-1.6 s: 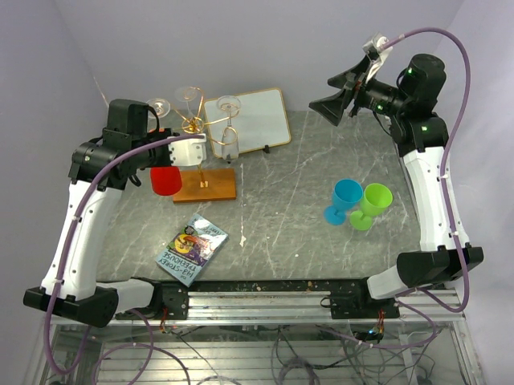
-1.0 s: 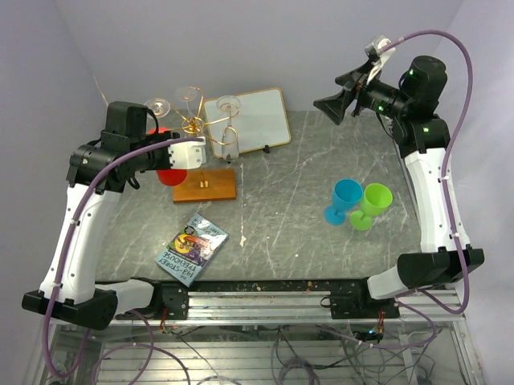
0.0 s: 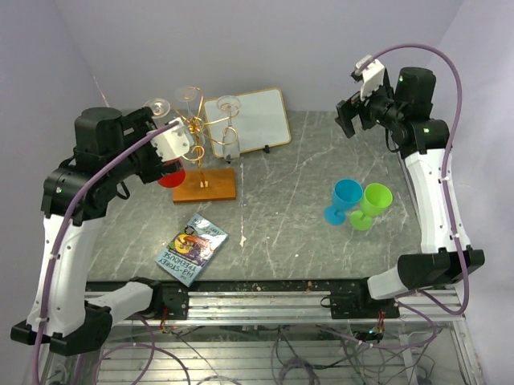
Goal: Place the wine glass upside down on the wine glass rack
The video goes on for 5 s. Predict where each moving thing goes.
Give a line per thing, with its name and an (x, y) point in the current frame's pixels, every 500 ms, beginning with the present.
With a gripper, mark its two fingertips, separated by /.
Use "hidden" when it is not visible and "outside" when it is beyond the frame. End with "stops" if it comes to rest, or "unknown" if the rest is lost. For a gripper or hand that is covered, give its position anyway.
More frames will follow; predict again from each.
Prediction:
blue wine glass: (343, 201) (343, 201) (343, 201) (341, 194) (337, 177) (333, 160) (326, 131) (317, 114) (287, 101) (267, 95) (252, 98)
robot's left gripper: (144, 123)/(163, 156) (126, 108)/(157, 136) (117, 98)/(152, 122) (125, 98)/(158, 122) (132, 99)/(163, 124) (135, 104)/(167, 128) (140, 106)/(172, 127) (135, 95)/(170, 109) (149, 89)/(180, 96) (163, 83)/(189, 88) (185, 96)/(203, 98)
robot's right gripper: (336, 119)/(363, 97) (337, 149)/(360, 128) (346, 184)/(365, 167) (350, 188)/(356, 182) (351, 185)/(351, 184) (346, 157)/(346, 156) (342, 121)/(342, 120) (336, 105)/(336, 105) (306, 90)/(307, 89) (287, 82)/(288, 81) (272, 86)/(273, 85)

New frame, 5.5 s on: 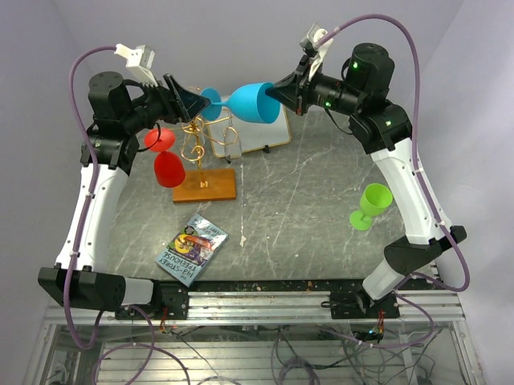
blue wine glass: (243, 103) (243, 103) (241, 103) (235, 103) (221, 100) (220, 108) (225, 134) (227, 157) (223, 164) (216, 163) (210, 160)
robot's left gripper: (195, 100)/(210, 101) (203, 102)/(210, 103) (209, 104)/(209, 104) (201, 101)/(201, 101) (181, 92)/(181, 92) (183, 88)/(183, 88) (201, 107)/(201, 107) (209, 126)/(209, 126) (209, 134)/(209, 134) (204, 132)/(204, 132) (199, 130)/(199, 130)
robot's right gripper: (266, 90)/(267, 89) (265, 91)/(266, 90) (265, 93)/(265, 92) (261, 103)/(273, 84) (278, 103)/(299, 76) (304, 94)/(328, 71) (311, 98)/(334, 77) (318, 99)/(340, 79) stops

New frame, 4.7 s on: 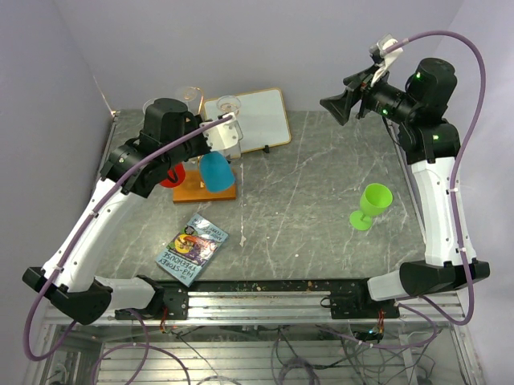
blue wine glass: (212, 160) (207, 161) (202, 162) (196, 164) (193, 167) (192, 170) (192, 175) (195, 177) (199, 181) stops
robot's left gripper: (201, 131)/(201, 131) (198, 129)/(198, 129) (194, 131)/(194, 131) (190, 135)/(190, 135) (187, 135)/(187, 135) (187, 137)/(187, 137) (190, 143)/(190, 143) (193, 144)/(193, 144) (198, 149)/(198, 149) (199, 151)/(199, 154) (199, 147)/(201, 161)
robot's right gripper: (321, 100)/(343, 80) (322, 100)/(344, 80) (325, 99)/(347, 81) (327, 100)/(349, 82) (329, 99)/(350, 81) (330, 99)/(352, 81) (341, 93)/(369, 76) (342, 94)/(370, 78) stops

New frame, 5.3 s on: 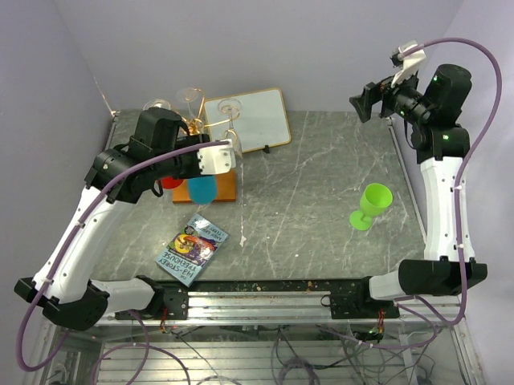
green wine glass: (371, 205) (371, 205) (371, 205) (371, 205) (371, 205) (371, 205) (372, 190) (365, 148) (357, 132) (349, 122) (322, 102)
robot's left gripper: (198, 146)/(201, 163) (199, 149)/(202, 166) (196, 141)/(205, 169) (186, 133)/(200, 166) (185, 135)/(199, 169) (187, 136)/(200, 169) (188, 136)/(200, 169) (180, 133)/(197, 165) (160, 103)/(190, 130) (152, 83)/(188, 105) (185, 85)/(216, 105)
robot's right gripper: (351, 98)/(381, 81) (357, 104)/(388, 86) (379, 145)/(413, 132) (383, 186)/(410, 181) (387, 194)/(396, 193) (383, 198)/(390, 197) (384, 192)/(385, 192) (387, 135)/(388, 134) (372, 126)/(373, 125) (368, 114)/(369, 114) (339, 91)/(340, 91)

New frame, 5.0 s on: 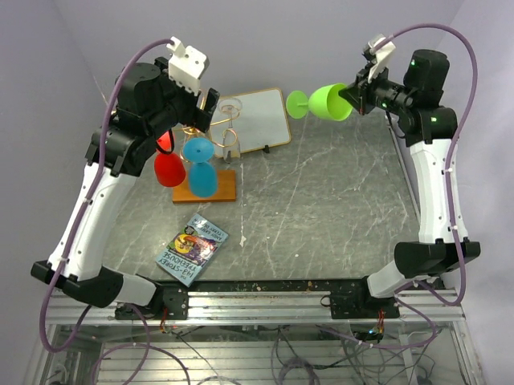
green wine glass: (323, 103) (299, 87) (286, 88) (282, 92) (268, 92) (267, 106) (263, 134) (256, 146) (250, 148) (243, 152) (236, 153)
robot's left gripper: (185, 85)/(215, 105) (204, 88)/(232, 98) (230, 91)/(247, 95) (245, 97)/(249, 97) (236, 91)/(236, 91) (237, 86)/(237, 86) (248, 108)/(248, 108) (241, 118)/(241, 118) (237, 119)/(237, 119) (230, 123)/(230, 123) (220, 123)/(220, 123)
robot's right gripper: (340, 92)/(341, 91) (320, 72)/(321, 72) (304, 78)/(305, 77) (302, 80)/(303, 79) (305, 90)/(319, 73) (339, 79)/(366, 61) (351, 77)/(381, 61) (348, 81)/(377, 65) (349, 83)/(377, 67) stops

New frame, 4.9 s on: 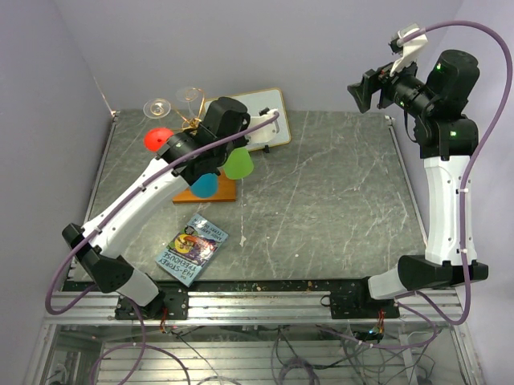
green wine glass: (237, 153) (234, 154) (231, 158) (230, 162) (230, 165) (229, 167) (229, 169) (230, 170) (234, 167) (233, 164) (231, 162)
robot's left gripper: (221, 123)/(221, 123) (219, 124)/(219, 124) (218, 128)/(218, 128) (220, 133)/(220, 133) (222, 135)/(222, 135) (222, 136)/(222, 136) (223, 137)/(223, 137) (225, 138)/(225, 138) (230, 135)/(230, 135) stops

